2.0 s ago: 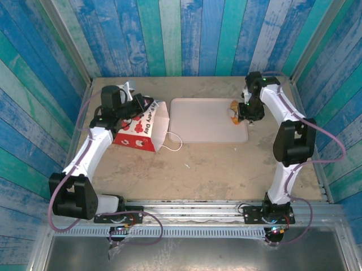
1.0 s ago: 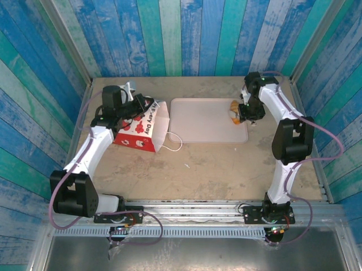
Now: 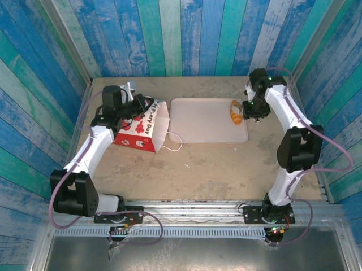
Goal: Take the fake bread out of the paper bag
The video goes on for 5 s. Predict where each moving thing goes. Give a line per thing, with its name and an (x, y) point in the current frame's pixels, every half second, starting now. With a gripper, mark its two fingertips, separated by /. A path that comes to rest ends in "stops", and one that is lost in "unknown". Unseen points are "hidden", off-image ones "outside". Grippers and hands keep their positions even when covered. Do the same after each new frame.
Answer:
white-tipped tongs: (245, 113) (240, 112) (200, 133) (180, 143) (167, 135) (158, 126) (157, 124) (160, 126) (163, 127) (171, 125) (181, 124)
robot's left gripper: (154, 100)/(154, 100) (152, 103)/(152, 103) (142, 102)/(142, 102) (140, 102)/(140, 102) (141, 101)/(141, 101) (146, 101)/(146, 101) (146, 101)/(146, 101) (144, 99)/(144, 99) (140, 99)/(140, 99) (141, 98)/(141, 98) (141, 95)/(141, 95)
robot's right gripper: (245, 118)/(255, 117) (238, 117)/(247, 117) (203, 140)/(210, 138) (181, 153)/(186, 150) (171, 146)/(177, 143) (159, 132)/(167, 129) (156, 127)/(164, 124) (156, 128)/(161, 126) (164, 133)/(169, 131) (168, 132)/(171, 131) (183, 134)/(186, 133)

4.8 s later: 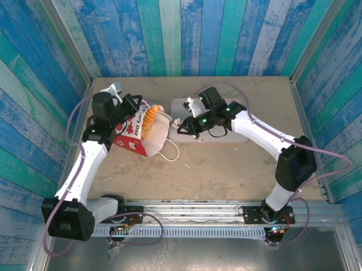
long ridged bread roll: (149, 117) (160, 116) (171, 115) (182, 116) (192, 120) (198, 123) (198, 124) (197, 124) (197, 124) (205, 119) (213, 115)
white-tipped tongs: (176, 124) (188, 124) (200, 125) (210, 127) (217, 134) (223, 134) (216, 128) (208, 125) (207, 124) (212, 119) (217, 115)
robot's left gripper: (141, 97)/(141, 97) (142, 95)/(142, 95) (142, 96)/(142, 96) (142, 96)/(142, 96) (142, 96)/(142, 96) (143, 98)/(143, 98) (145, 99)/(145, 99) (147, 102)/(147, 102) stops
robot's right gripper: (178, 132)/(181, 131) (185, 134)/(188, 134) (195, 131)/(198, 131) (218, 130)/(222, 130) (220, 139)/(224, 141) (224, 146)/(230, 148) (214, 129)/(222, 125) (211, 128)/(219, 122) (210, 129)/(218, 122) (210, 125)/(218, 122) (216, 118)/(227, 117)

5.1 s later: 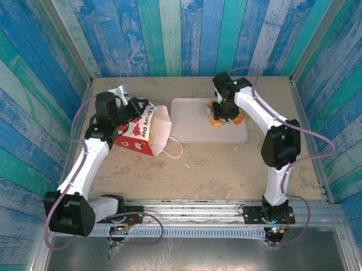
long ridged bread roll: (215, 114) (215, 114) (219, 113) (220, 112) (221, 112) (223, 112) stops
white-tipped tongs: (218, 114) (219, 115) (223, 116) (224, 116) (225, 116) (228, 115) (229, 116) (230, 112) (242, 112) (217, 117) (190, 135)
robot's left gripper: (148, 101)/(148, 101) (148, 101)/(148, 101) (148, 101)/(148, 101) (148, 101)/(148, 101) (148, 100)/(148, 100) (148, 100)/(148, 100) (148, 100)/(148, 100) (148, 100)/(148, 100) (147, 101)/(147, 101) (142, 104)/(142, 104) (141, 105)/(141, 105)
robot's right gripper: (216, 118)/(227, 117) (219, 121)/(228, 119) (222, 119)/(230, 118) (221, 121)/(231, 118) (222, 122)/(232, 120) (227, 121)/(236, 118) (227, 122)/(236, 120) (226, 116)/(236, 113) (240, 116)/(250, 116) (217, 126)/(224, 124) (189, 155)/(194, 150)

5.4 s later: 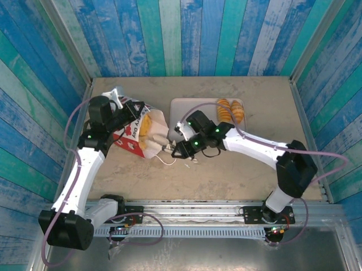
croissant: (145, 126) (145, 125) (146, 124) (148, 124) (152, 123) (170, 121) (190, 119) (197, 121) (195, 124) (193, 128) (192, 130)
white-tipped tongs: (169, 149) (164, 141) (159, 133) (161, 131) (167, 130) (185, 128) (207, 127) (213, 128) (210, 132) (208, 136) (207, 130)
robot's right gripper: (173, 156)/(179, 152) (163, 141)/(170, 140) (160, 140)/(167, 140) (161, 140)/(166, 139) (167, 136)/(171, 134) (175, 140)/(179, 138) (202, 137)/(207, 135) (220, 134)/(224, 132) (213, 140)/(219, 136) (205, 145)/(211, 141) (201, 139)/(208, 135)

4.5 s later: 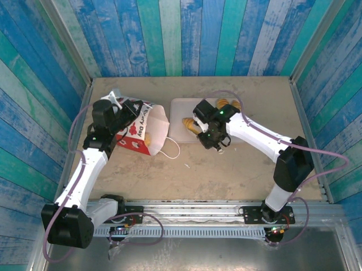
croissant: (193, 128) (192, 130) (192, 131) (192, 131) (193, 128) (199, 113) (203, 114) (204, 113) stops
white-tipped tongs: (208, 136) (207, 130) (205, 130) (203, 131) (202, 128) (205, 117) (210, 115) (211, 115) stops
robot's right gripper: (205, 145)/(211, 141) (202, 139)/(208, 135) (207, 135)/(215, 131) (205, 138)/(214, 132) (204, 134)/(212, 130) (204, 123)/(214, 122) (208, 120)/(218, 120) (209, 120)/(219, 120) (210, 122)/(219, 121) (212, 120)/(221, 118) (213, 122)/(222, 120)

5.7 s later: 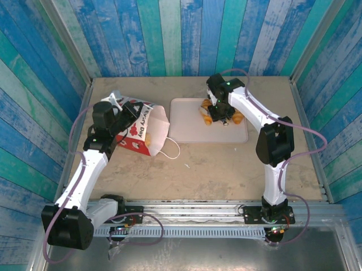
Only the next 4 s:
white-tipped tongs: (214, 115) (215, 114) (215, 113) (216, 113) (218, 112) (218, 111) (218, 104) (210, 115) (187, 142)
robot's right gripper: (214, 120)/(222, 117) (215, 119)/(223, 117) (215, 118)/(223, 115) (215, 118)/(224, 115) (217, 117)/(225, 115) (216, 116)/(225, 113) (216, 110)/(226, 107) (212, 122)/(219, 120) (189, 154)/(193, 149)

